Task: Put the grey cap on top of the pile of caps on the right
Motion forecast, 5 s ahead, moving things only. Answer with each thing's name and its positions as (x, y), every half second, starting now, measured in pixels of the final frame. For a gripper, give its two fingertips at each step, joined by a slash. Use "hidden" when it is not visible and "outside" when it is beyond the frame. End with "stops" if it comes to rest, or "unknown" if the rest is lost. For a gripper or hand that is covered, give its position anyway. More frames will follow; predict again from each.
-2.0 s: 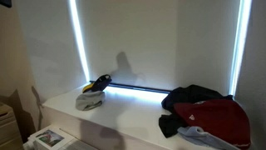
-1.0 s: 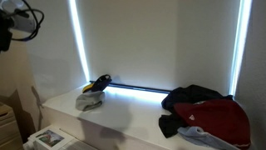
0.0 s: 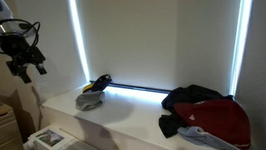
gripper: (45, 74)/(30, 82) (51, 65)/(40, 71) (50, 74)/(45, 73) (62, 88)/(63, 81) (63, 91)/(65, 84) (59, 89)/(66, 80) (64, 89)/(71, 79) (77, 80)/(81, 71) (81, 82)/(84, 73) (91, 84)/(94, 75) (94, 92)/(98, 83)

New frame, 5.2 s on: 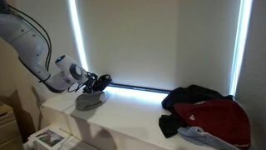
gripper: (95, 92)/(98, 83) (96, 92)/(101, 84) (96, 92)/(101, 84) (98, 86)/(105, 79) (96, 90)/(104, 84) (99, 88)/(107, 82) (101, 81)/(111, 77) (101, 79)/(111, 75) (95, 81)/(107, 80) (93, 83)/(106, 83) (92, 102)/(104, 101)

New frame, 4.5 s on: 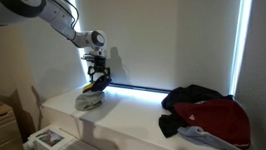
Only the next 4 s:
grey cap: (90, 101) (90, 101) (89, 101) (91, 100) (106, 95) (141, 85) (185, 77) (214, 82) (221, 90)
gripper: (93, 82)/(106, 82) (92, 102)/(104, 101) (93, 103)/(103, 102) (98, 103)/(101, 103) (116, 90)/(117, 90) (148, 74)/(149, 74) (185, 58)/(185, 58) (224, 61)/(228, 59) (218, 63)/(227, 60)

